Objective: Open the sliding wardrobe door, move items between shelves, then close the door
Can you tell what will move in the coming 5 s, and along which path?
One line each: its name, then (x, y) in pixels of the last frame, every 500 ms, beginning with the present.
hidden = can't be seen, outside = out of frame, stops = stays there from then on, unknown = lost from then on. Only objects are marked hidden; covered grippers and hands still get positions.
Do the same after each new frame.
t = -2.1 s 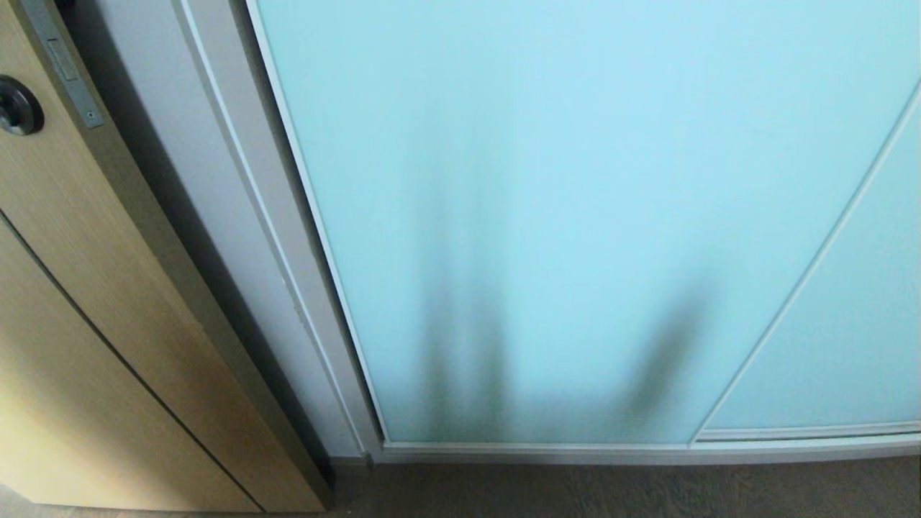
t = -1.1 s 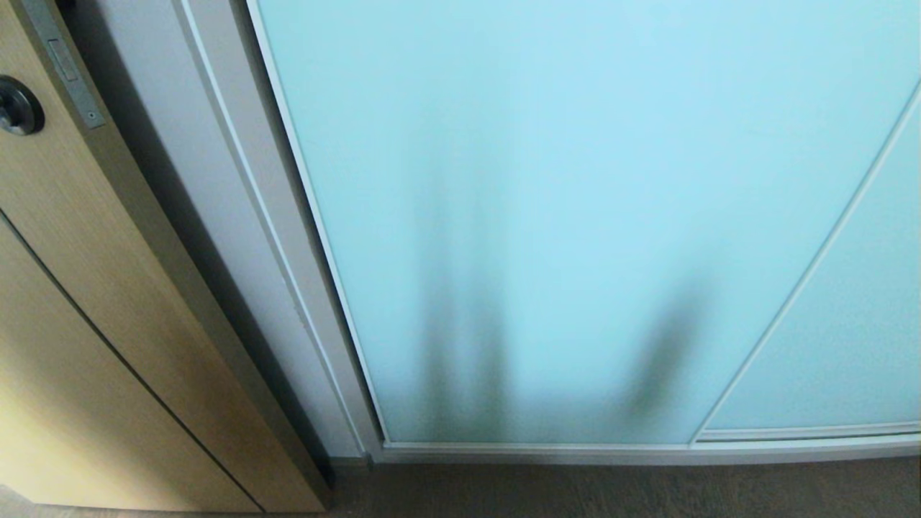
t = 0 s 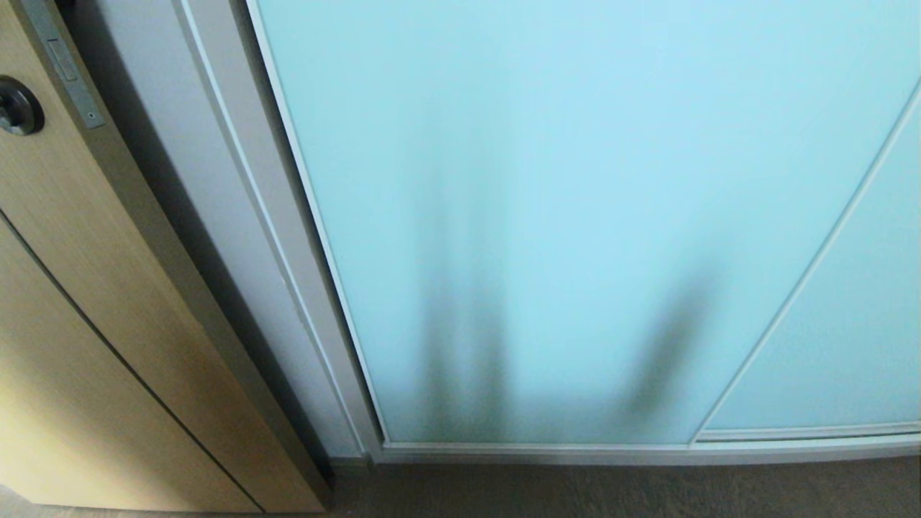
light blue sliding wardrobe door: (578, 191) (578, 191) (578, 191) (578, 191) (578, 191) (578, 191) (578, 191) (578, 191) (580, 191) (586, 192) (602, 194)
robot's right gripper: outside outside outside outside outside outside outside (910, 170) (892, 175) (881, 178) (875, 185)

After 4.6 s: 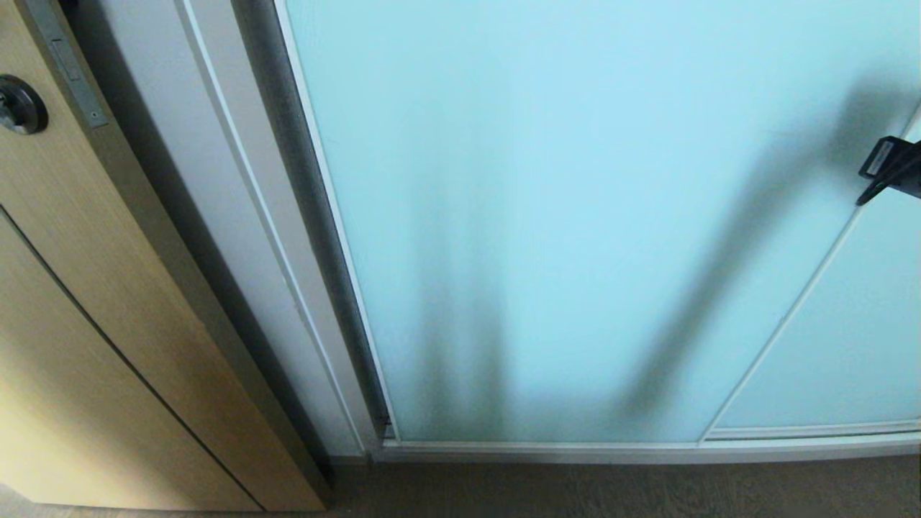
light blue sliding wardrobe door: (591, 193) (605, 194) (614, 196) (622, 197) stops
robot's right gripper: (879, 179) (878, 186) outside outside outside stops

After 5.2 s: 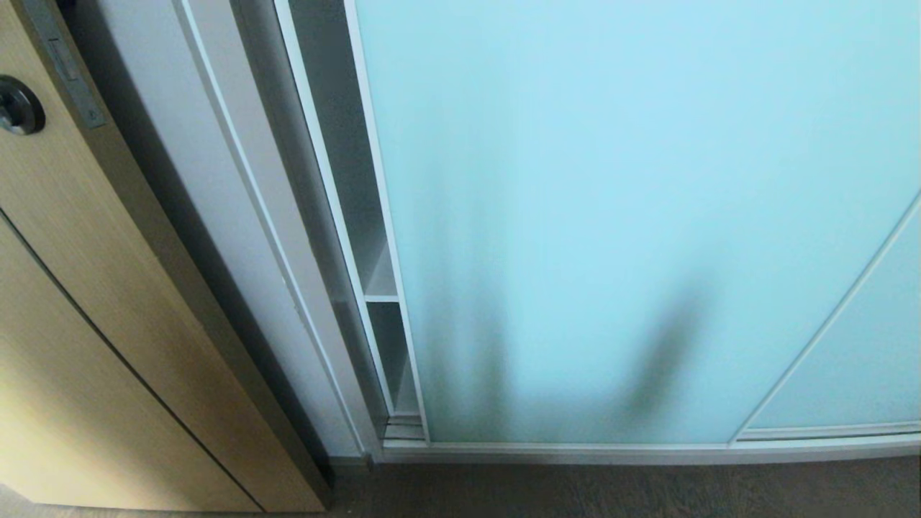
light blue sliding wardrobe door: (627, 199) (627, 199) (627, 199) (627, 199) (627, 199) (627, 199) (627, 199) (629, 199) (632, 200) (635, 201) (653, 205)
robot's left gripper: outside outside outside (140, 73) (279, 111) (305, 139) (313, 143) (337, 146) (356, 151) (378, 156) (404, 169)

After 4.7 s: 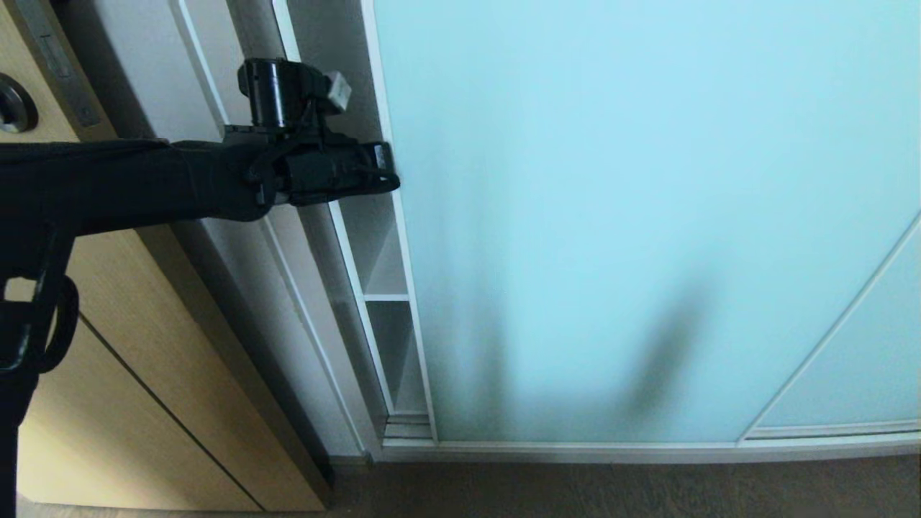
light blue sliding wardrobe door: (636, 201) (661, 206) (686, 211) (722, 221) (750, 230) (774, 240) (791, 248) (810, 258) (821, 269) (829, 277) (836, 286)
robot's left gripper: (385, 160) (417, 171) (467, 192) (477, 183) (362, 112) (126, 130) outside outside outside outside outside

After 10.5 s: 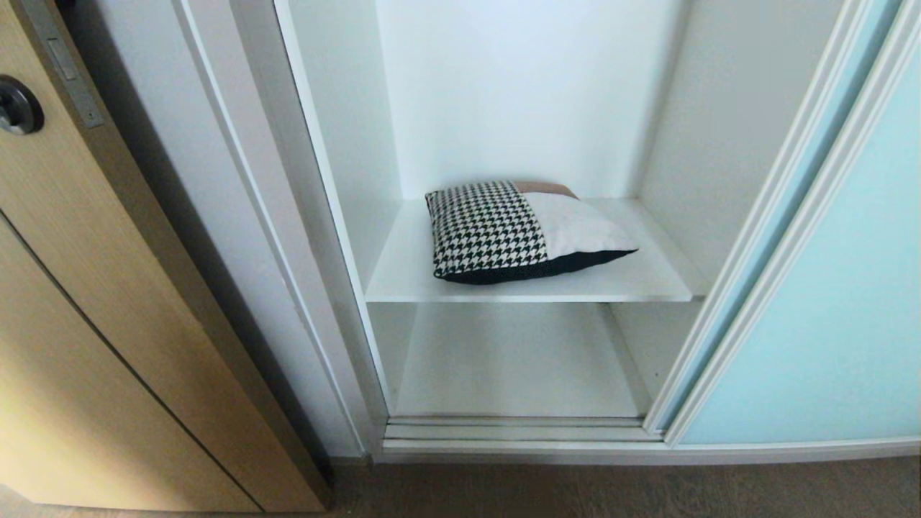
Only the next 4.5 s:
robot's right gripper: outside outside (714, 227) (652, 251) (638, 257) (637, 252) (628, 241) (612, 241) (609, 250) (610, 252)

